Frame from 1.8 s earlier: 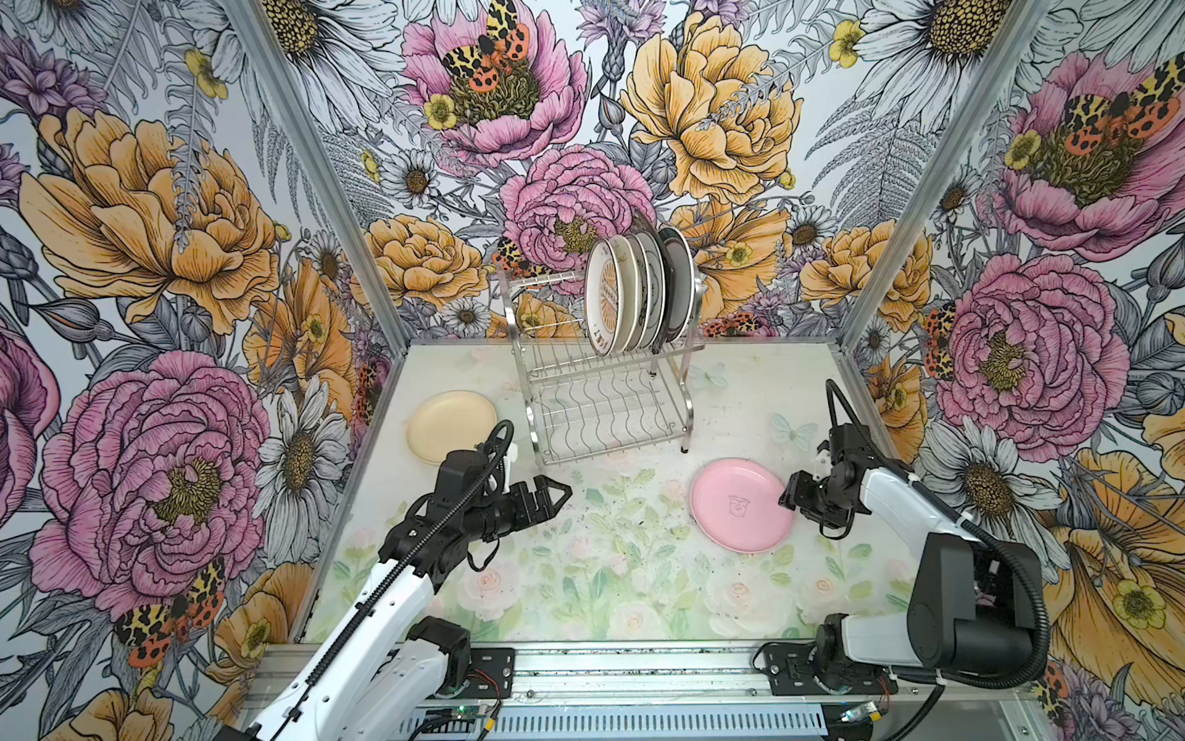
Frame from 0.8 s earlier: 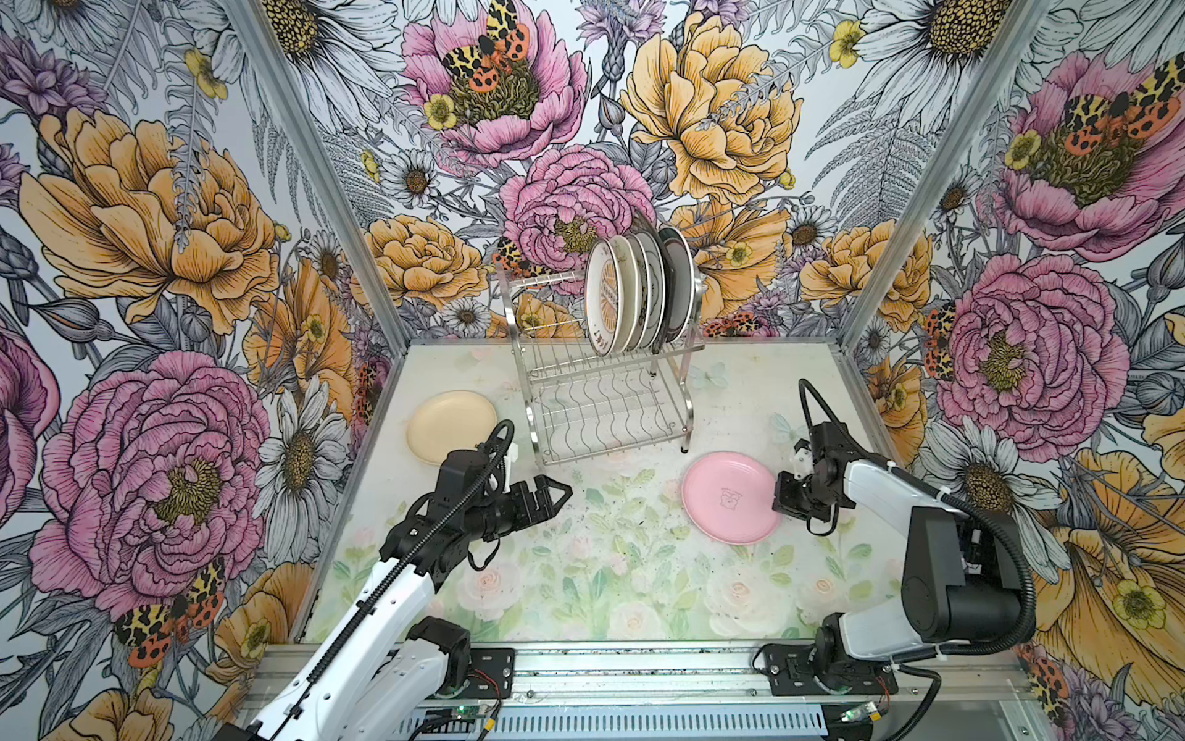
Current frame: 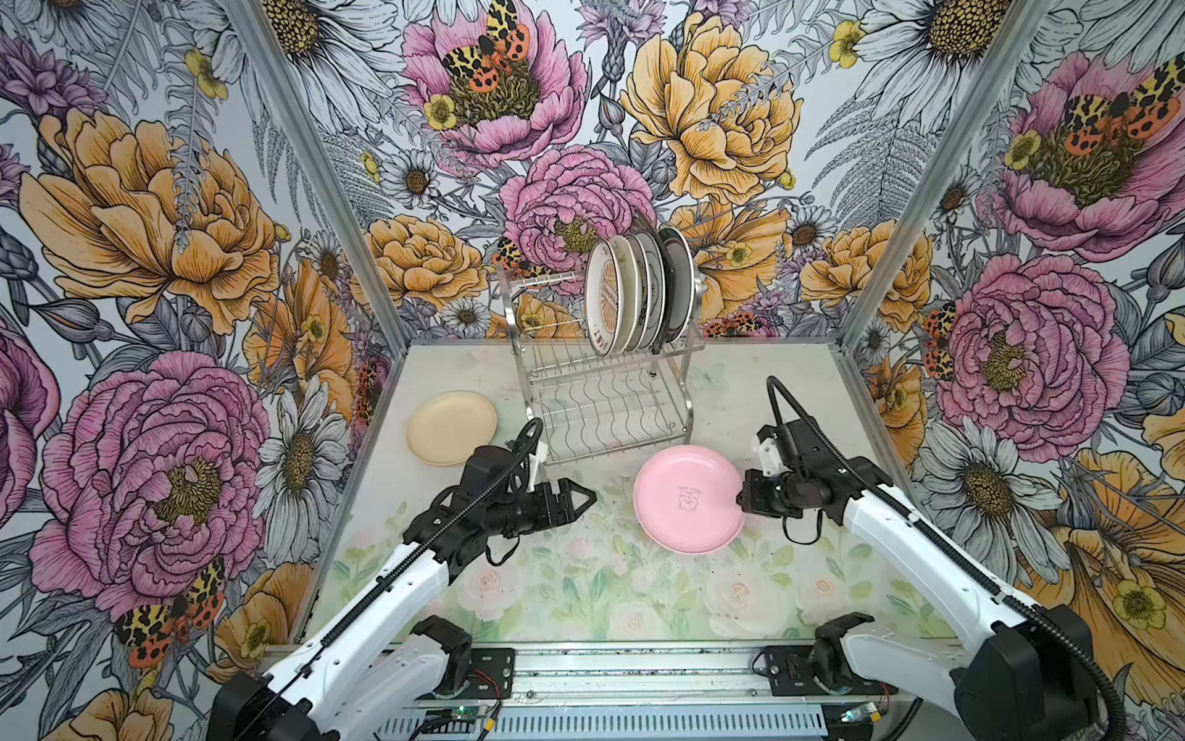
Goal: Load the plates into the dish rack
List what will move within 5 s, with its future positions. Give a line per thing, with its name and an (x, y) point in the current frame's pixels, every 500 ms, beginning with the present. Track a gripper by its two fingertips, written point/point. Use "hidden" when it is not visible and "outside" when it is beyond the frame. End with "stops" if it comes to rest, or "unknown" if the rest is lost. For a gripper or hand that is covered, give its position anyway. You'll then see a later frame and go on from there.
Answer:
pink plate: (691, 498) (646, 482) (643, 479) (640, 477) (641, 469) (644, 458) (642, 434) (619, 364) (596, 303) (579, 285) (578, 291)
left gripper: (596, 495)/(587, 500) (611, 482)/(602, 489) (608, 478)/(599, 485) (605, 474)/(597, 481) (593, 470)/(586, 478) (576, 466)/(568, 475) (562, 464)/(553, 473) (557, 466)/(547, 475) stops
right gripper: (737, 496)/(743, 504) (694, 476)/(702, 484) (677, 469)/(686, 477) (659, 462)/(669, 470) (656, 452)/(666, 460) (663, 441)/(672, 448) (663, 420)/(670, 427) (638, 361)/(644, 366) (606, 311)/(612, 314) (577, 306)/(586, 306) (572, 313)/(581, 313)

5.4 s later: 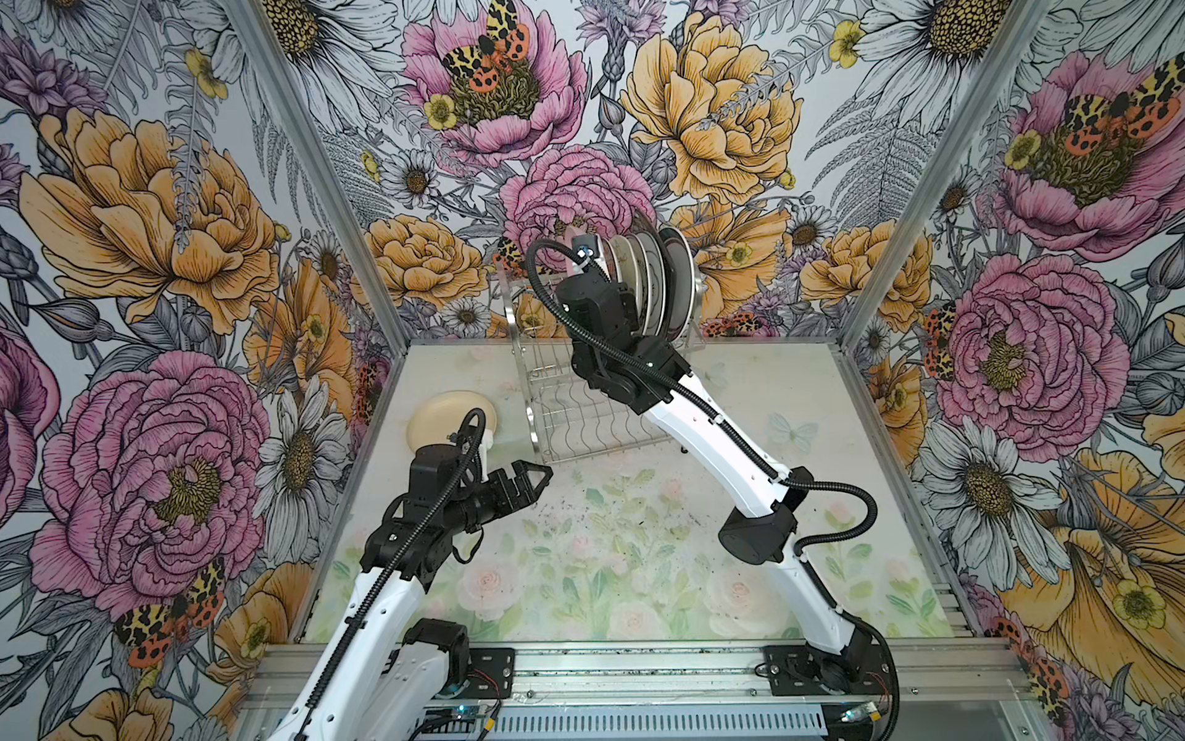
pink plate: (578, 293) (580, 298) (580, 298) (583, 298) (583, 297) (583, 296) (583, 296) (584, 296) (586, 295) (593, 292) (616, 282)
wire dish rack: (600, 365) (600, 365) (600, 365) (604, 365) (602, 365) (600, 365) (600, 365) (601, 364) (604, 362) (611, 358) (631, 350)
left gripper: (552, 469)/(542, 476) (552, 469)/(542, 476) (552, 469)/(542, 476) (552, 469)/(542, 476) (552, 469)/(542, 476) (551, 468)/(542, 476) (550, 466)/(542, 475) (556, 453)/(548, 464) (564, 437)/(557, 449) (576, 421)/(570, 434) (597, 412)/(591, 427)
right gripper: (572, 315)/(581, 315) (568, 322)/(578, 322) (568, 322)/(578, 322) (568, 322)/(578, 322) (562, 325)/(580, 324) (558, 330)/(582, 328) (562, 342)/(584, 338) (598, 369)/(617, 371) (651, 398)/(664, 410) (698, 419)/(706, 440) (710, 421)/(718, 443)

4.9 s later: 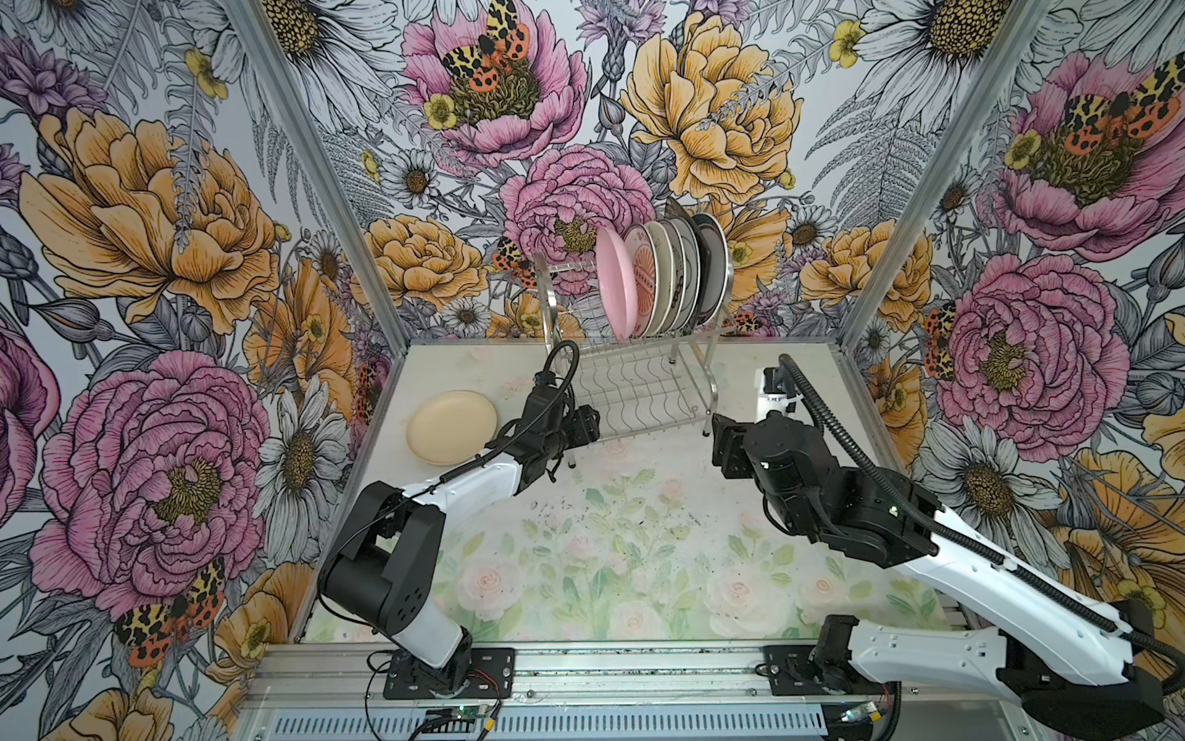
cream plate: (452, 426) (452, 426) (452, 426) (452, 426) (452, 426) (454, 428) (470, 443) (510, 481) (551, 514) (570, 525) (573, 526)
left gripper: (598, 411)/(592, 426) (591, 415)/(585, 430) (509, 397)/(503, 411) (464, 373)/(459, 385) (462, 366)/(456, 376) (464, 373)/(459, 383) (482, 394)/(476, 401) (518, 440)/(510, 444) (551, 482)/(541, 485) (554, 501)/(543, 505) (540, 511)/(528, 518)
right gripper: (711, 419)/(718, 441) (707, 432)/(715, 450) (701, 451)/(710, 465) (700, 465)/(710, 478) (703, 476)/(712, 486) stops

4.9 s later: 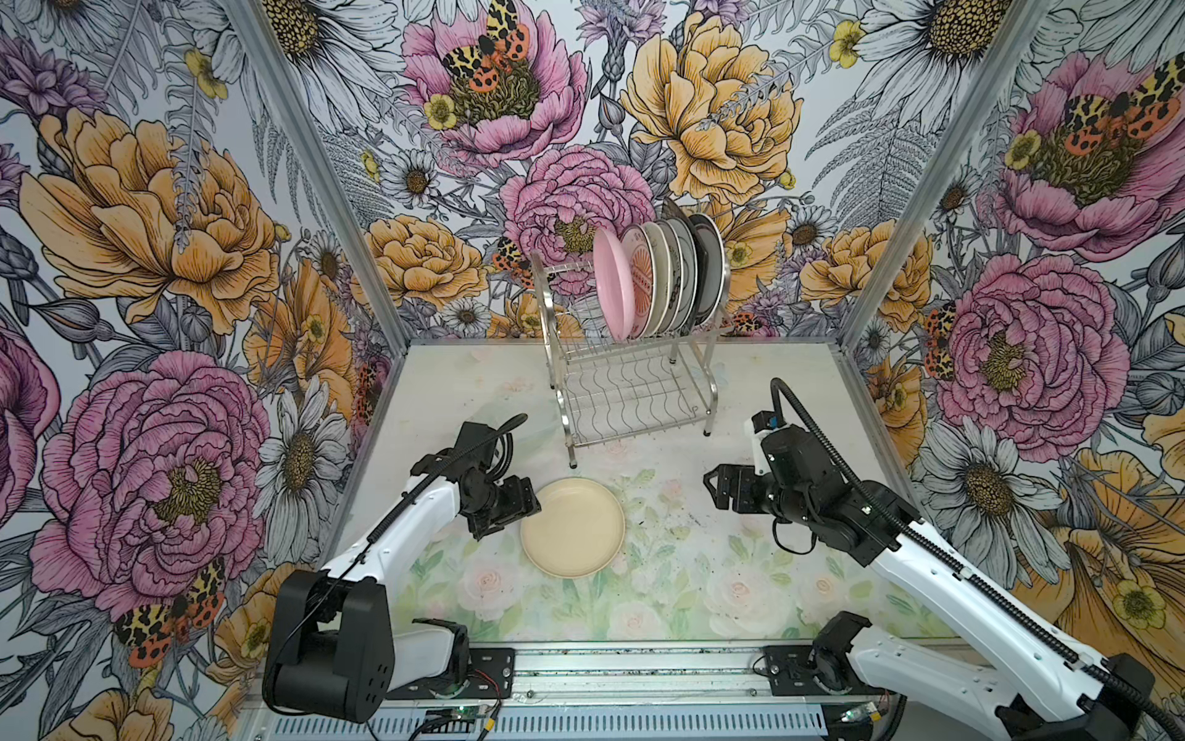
cream plate: (572, 526) (574, 525) (579, 522) (598, 511) (619, 499) (630, 494) (640, 481) (649, 440) (642, 355) (618, 289) (590, 274)
left gripper: (541, 508)/(530, 513) (538, 521)/(526, 529) (542, 521)/(534, 530) (557, 514)/(550, 521) (571, 499)/(566, 507) (582, 494)/(575, 501) (575, 475)/(568, 484) (561, 457)/(552, 467) (552, 454)/(543, 463) stops
right gripper: (702, 478)/(713, 487) (699, 479)/(710, 488) (700, 481)/(711, 490) (684, 487)/(695, 494) (657, 492)/(668, 498) (654, 485)/(664, 490) (665, 473)/(674, 478) (677, 437)/(685, 444) (662, 368)/(670, 373) (623, 318)/(631, 320) (588, 306)/(598, 306)

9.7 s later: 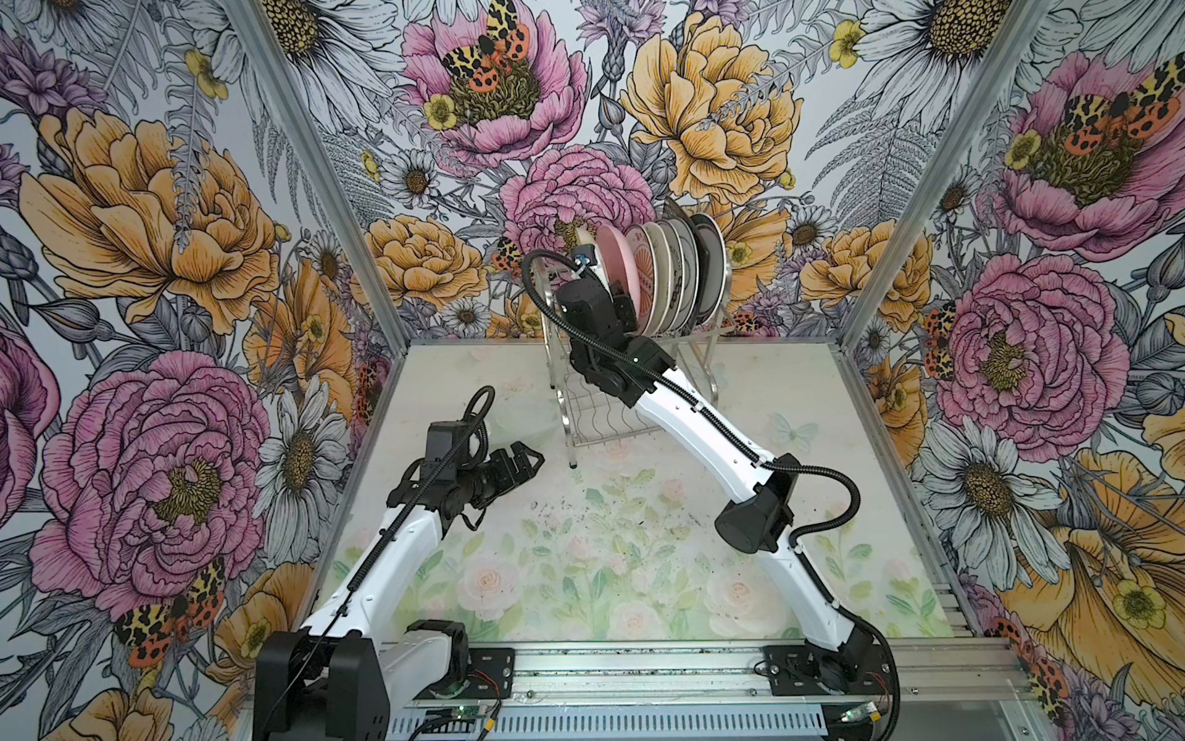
left gripper: (544, 456)/(535, 465) (544, 454)/(535, 464) (545, 453)/(536, 462) (543, 449)/(534, 459) (527, 440)/(520, 453) (506, 430)/(502, 446) (489, 441)/(494, 458) (483, 437)/(491, 454) (482, 431)/(491, 449) stops
right gripper: (576, 308)/(591, 308) (585, 304)/(607, 302) (582, 314)/(606, 311) (621, 335)/(635, 343) (697, 369)/(702, 387) (755, 406)/(757, 424) (770, 424)/(770, 441) (774, 432)/(772, 452) (770, 430)/(768, 451) stops

